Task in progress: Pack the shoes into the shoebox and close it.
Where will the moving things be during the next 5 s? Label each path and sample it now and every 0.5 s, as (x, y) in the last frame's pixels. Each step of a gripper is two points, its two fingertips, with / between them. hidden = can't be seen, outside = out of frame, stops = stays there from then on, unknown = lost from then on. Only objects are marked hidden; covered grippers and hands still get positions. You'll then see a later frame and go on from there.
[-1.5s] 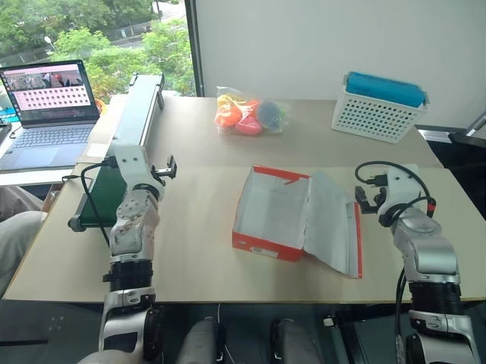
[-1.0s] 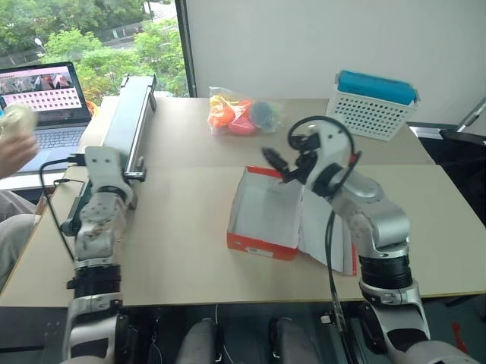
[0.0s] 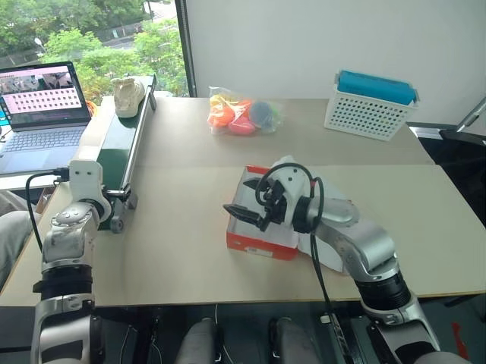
cream perforated shoe: (129, 97) (121, 118) (114, 139) (107, 161) (110, 161) (191, 127) (241, 139) (254, 144) (262, 158) (277, 186) (293, 215)
red shoebox with hinged lid: (290, 218) (290, 218) (290, 218) (290, 218) (294, 218) (289, 217) (289, 217) (289, 217) (289, 217) (289, 217) (303, 222)
left gripper: (80, 176)/(113, 185) (79, 174)/(114, 185) (78, 172)/(114, 184) (74, 171)/(110, 182) (92, 167)/(115, 175) (189, 134)/(207, 141) (233, 152)/(251, 159) (242, 156)/(264, 165) (238, 166)/(262, 182) (232, 188)/(251, 210) (238, 192)/(257, 216)
right gripper: (222, 206)/(243, 183) (225, 205)/(246, 183) (228, 204)/(249, 183) (228, 202)/(250, 182) (235, 195)/(258, 175) (250, 136)/(260, 133) (247, 131)/(255, 143) (253, 136)/(257, 142) (263, 150)/(266, 155) (279, 175)/(282, 179) (290, 205)/(293, 209)

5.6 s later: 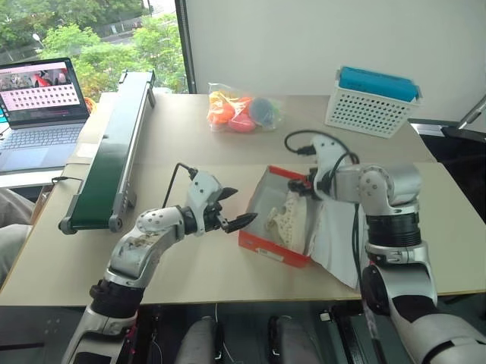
cream perforated shoe: hidden hidden (132, 77) (134, 88) (128, 106) (121, 127) (113, 149) (114, 163) (137, 163) (205, 163) (230, 181)
left gripper: (238, 190)/(257, 215) (189, 159)/(216, 171) (122, 165)/(152, 171) (99, 171)/(130, 177) (98, 168)/(129, 174) (96, 159)/(125, 164) (97, 160)/(125, 165) (102, 161)/(123, 166) (125, 158)/(139, 161) (166, 138)/(175, 139) (187, 149)/(195, 151)
right gripper: (289, 183)/(294, 190) (267, 145)/(293, 136) (247, 203)/(266, 181) (238, 204)/(258, 182) (237, 204)/(257, 183) (236, 203)/(257, 183) (237, 201)/(259, 182) (238, 199)/(262, 180) (243, 196)/(267, 178) (250, 186)/(274, 172) (253, 183)/(277, 171)

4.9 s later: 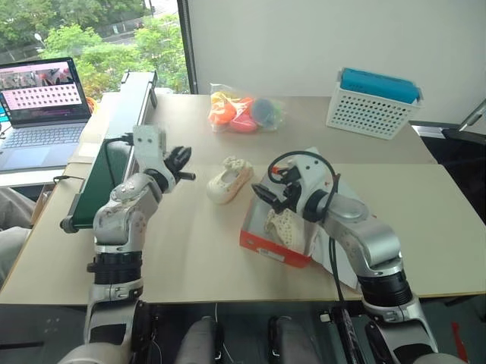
cream perforated shoe: (230, 180) (231, 181) (232, 181) (231, 181) (239, 158) (245, 146) (254, 157) (256, 168) (258, 159) (276, 159) (271, 196)
left gripper: (182, 146)/(191, 148) (205, 160)/(214, 166) (229, 174)/(238, 184) (233, 176)/(240, 182) (239, 150)/(248, 153) (236, 137)/(245, 138) (248, 149)/(257, 152) (255, 162)/(264, 164) (253, 162)/(262, 165) (243, 169)/(254, 176) (230, 170)/(240, 177)
right gripper: (251, 184)/(275, 171) (261, 180)/(287, 169) (271, 175)/(298, 167) (273, 175)/(301, 168) (272, 175)/(301, 168) (279, 144)/(290, 153) (276, 140)/(286, 162) (265, 138)/(278, 162) (273, 140)/(277, 148) (295, 144)/(299, 152) (283, 177)/(289, 182)

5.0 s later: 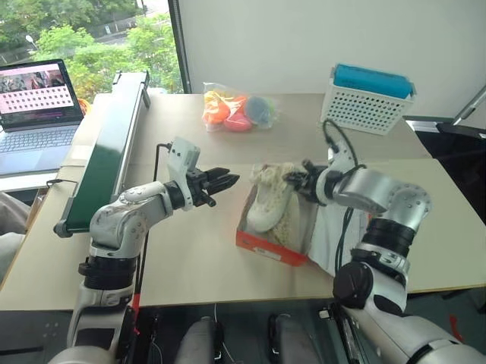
cream perforated shoe: (287, 221) (299, 225) (323, 235) (334, 241) (313, 240) (313, 240) (317, 243) stops
cream perforated shoe: (271, 196) (276, 209) (295, 227) (302, 241) (279, 233) stops
red shoebox with hinged lid: (301, 223) (311, 225) (331, 227) (335, 232) (317, 235) (320, 238) (325, 241) (328, 241) (330, 240) stops
left gripper: (230, 170)/(240, 177) (229, 177)/(239, 184) (235, 218)/(238, 232) (239, 219)/(244, 234) (241, 215)/(245, 229) (241, 211)/(245, 226) (241, 208)/(245, 223) (245, 208)/(248, 223) (250, 209)/(253, 224) (255, 210)/(258, 225) (258, 212)/(261, 228)
right gripper: (283, 177)/(289, 182) (284, 189)/(289, 187) (293, 202)/(297, 206) (284, 218)/(289, 217) (269, 211)/(274, 209) (272, 207)/(278, 204) (271, 213)/(280, 205) (281, 213)/(300, 199) (307, 207)/(332, 199) (333, 201)/(364, 199) (345, 242)/(368, 239)

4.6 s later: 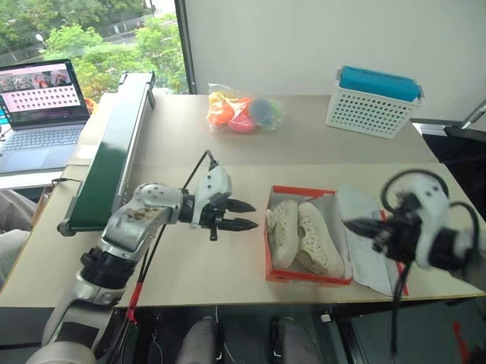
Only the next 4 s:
cream perforated shoe: (319, 240) (318, 240) (317, 239) (316, 239) (314, 236) (314, 230) hidden hidden hidden
red shoebox with hinged lid: (332, 239) (331, 238) (330, 238) (329, 237) (330, 231) (334, 213) (301, 227) stops
left gripper: (256, 210)/(259, 225) (259, 213)/(261, 228) (262, 216)/(263, 231) (262, 217)/(264, 232) (261, 216)/(264, 231) (260, 212)/(263, 227) (256, 209)/(259, 225) (250, 210)/(253, 225) (245, 208)/(249, 223)
right gripper: (343, 222)/(374, 219) (345, 247)/(366, 243) (347, 271)/(358, 268) (353, 281)/(361, 279) (366, 273)/(378, 267) (376, 226)/(389, 222) (297, 205)/(307, 205) (284, 206)/(291, 204) (276, 205)/(281, 202)

